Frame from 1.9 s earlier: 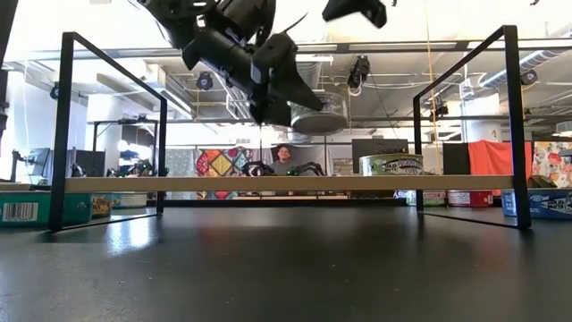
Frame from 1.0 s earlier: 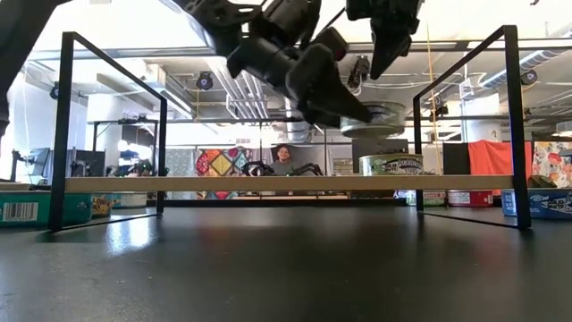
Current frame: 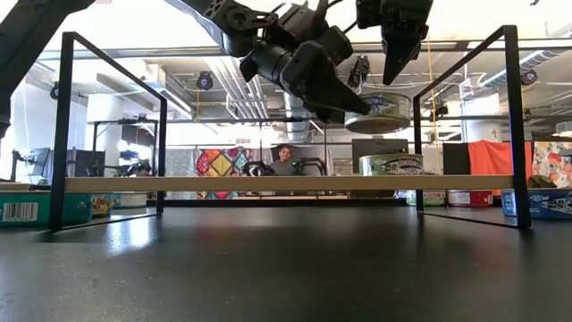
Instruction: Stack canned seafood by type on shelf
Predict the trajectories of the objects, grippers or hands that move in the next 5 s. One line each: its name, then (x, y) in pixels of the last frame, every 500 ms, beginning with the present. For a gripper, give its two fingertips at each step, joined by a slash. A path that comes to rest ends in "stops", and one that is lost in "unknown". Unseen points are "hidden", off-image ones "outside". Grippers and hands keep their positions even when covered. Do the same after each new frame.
green albacore tuna can: (378, 114) (377, 114) (385, 136) (387, 142) (390, 143) (388, 143) (385, 141) (376, 134) (376, 121) (383, 136) (382, 138)
left gripper: (369, 111)/(355, 123) (366, 115)/(354, 121) (379, 139)/(365, 140) (380, 147)/(365, 148) (382, 148)/(367, 149) (381, 148)/(366, 149) (379, 145)/(363, 148) (374, 130)/(357, 141) (380, 115)/(358, 134) (393, 132)/(366, 139) (391, 141)/(359, 146)
right gripper: (384, 83)/(388, 85) (374, 81)/(378, 83) (375, 101)/(379, 103) (370, 128)/(374, 130) (374, 131)/(377, 132) (380, 122)/(384, 124) (385, 112)/(389, 113) (384, 93)/(388, 95) (382, 89)/(386, 90) (381, 105)/(384, 106) (379, 114)/(383, 116)

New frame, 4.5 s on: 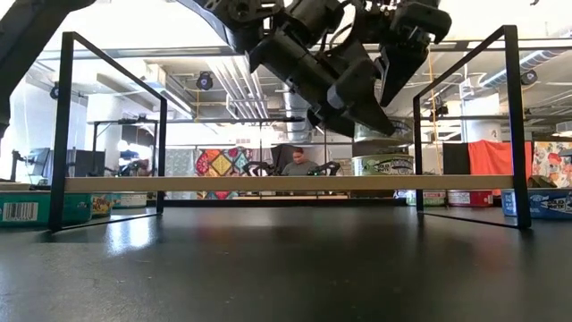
left gripper: (393, 132)/(366, 139) (391, 141)/(359, 146) (388, 150)/(353, 154) (385, 158)/(347, 161) (371, 165)/(346, 165) (343, 148)/(326, 151) (261, 123)/(253, 126) (249, 101)/(239, 108) (256, 68)/(243, 85) (253, 35)/(228, 29) (248, 11)/(219, 4)
right gripper: (381, 105)/(384, 106) (379, 114)/(383, 116) (378, 124)/(381, 126) (376, 134)/(380, 136) (375, 134)/(379, 136) (376, 134)/(380, 136) (375, 134)/(379, 136) (365, 125)/(368, 126) (348, 100)/(351, 102) (370, 48)/(374, 50) (374, 88)/(378, 89)

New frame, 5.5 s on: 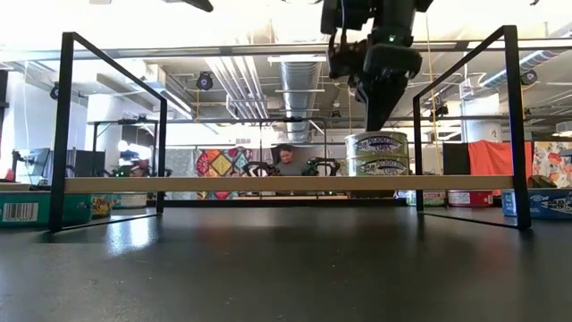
left gripper: (212, 10)/(189, 0) (182, 17)/(162, 2) (196, 8)/(176, 0) outside outside outside outside outside outside outside outside
right gripper: (367, 135)/(371, 136) (377, 136)/(381, 137) (355, 74)/(358, 76) outside outside outside outside outside outside outside outside

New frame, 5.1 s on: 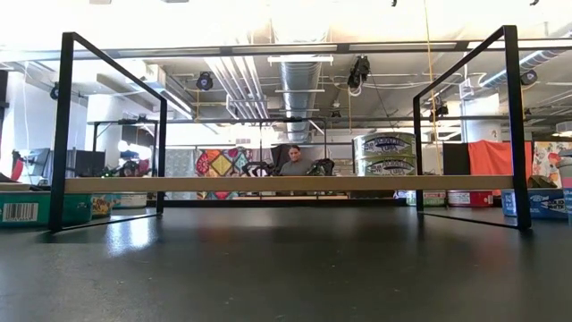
blue and pink salmon can: (568, 195) (568, 195) (568, 195) (568, 195) (568, 195) (564, 199) (540, 215) (523, 216) (509, 218) (486, 220) (485, 220)
left gripper: outside outside outside outside outside outside outside outside (123, 81)/(192, 73) (176, 159)/(205, 156) (221, 123)/(298, 130)

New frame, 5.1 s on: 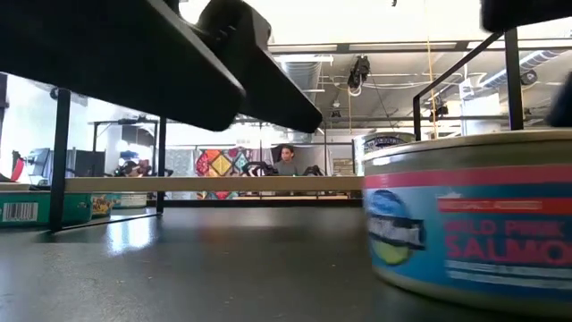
blue and pink salmon can: (484, 220) (433, 220) (417, 219) (417, 216) (412, 219) (410, 221) (399, 219) (384, 216) (369, 213) (372, 153) (371, 81)
left gripper: (231, 116)/(316, 124) (252, 206)/(313, 180) (245, 204)/(303, 188) (210, 119)/(295, 176) (222, 159)/(278, 180) (262, 202)/(297, 187) (344, 229)/(334, 196) (438, 255)/(373, 207) (533, 281)/(412, 217) (558, 234)/(418, 172) (515, 127)/(394, 109)
right gripper: outside (544, 236)/(553, 241) (526, 226)/(538, 232) (529, 220)/(541, 225) outside (565, 228)/(570, 233) (540, 218)/(547, 223) (508, 206)/(517, 210) (476, 193)/(487, 198) (493, 130)/(502, 135) (509, 85)/(518, 89)

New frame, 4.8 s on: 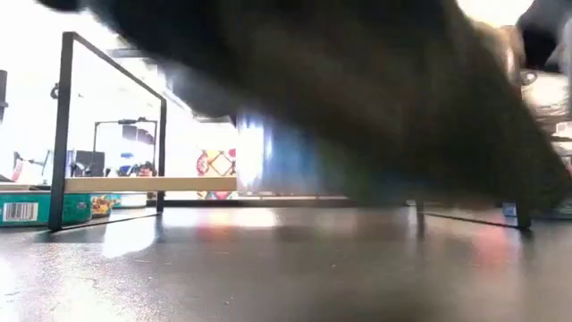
blue and pink salmon can: (375, 109) (365, 38) (361, 100) (356, 136) (349, 152) (345, 152) (341, 153) (341, 153) (345, 153) (363, 153) (382, 153)
left gripper: (563, 195)/(416, 136) (442, 24)/(361, 70) (409, 98)/(357, 112) (395, 128)/(356, 138) (399, 125)/(369, 136) (389, 123)/(363, 134) (359, 104)/(341, 119) (302, 70)/(290, 93) (242, 66)/(229, 86) (243, 59)/(228, 79) (243, 52)/(227, 72)
right gripper: (509, 85)/(518, 89) outside (364, 56)/(368, 59) (367, 101)/(372, 103) (366, 108)/(370, 110) (359, 103)/(364, 106) (349, 103)/(354, 106) (338, 111)/(343, 113) (332, 121)/(336, 124) (368, 124)/(373, 126) (404, 126)/(409, 128)

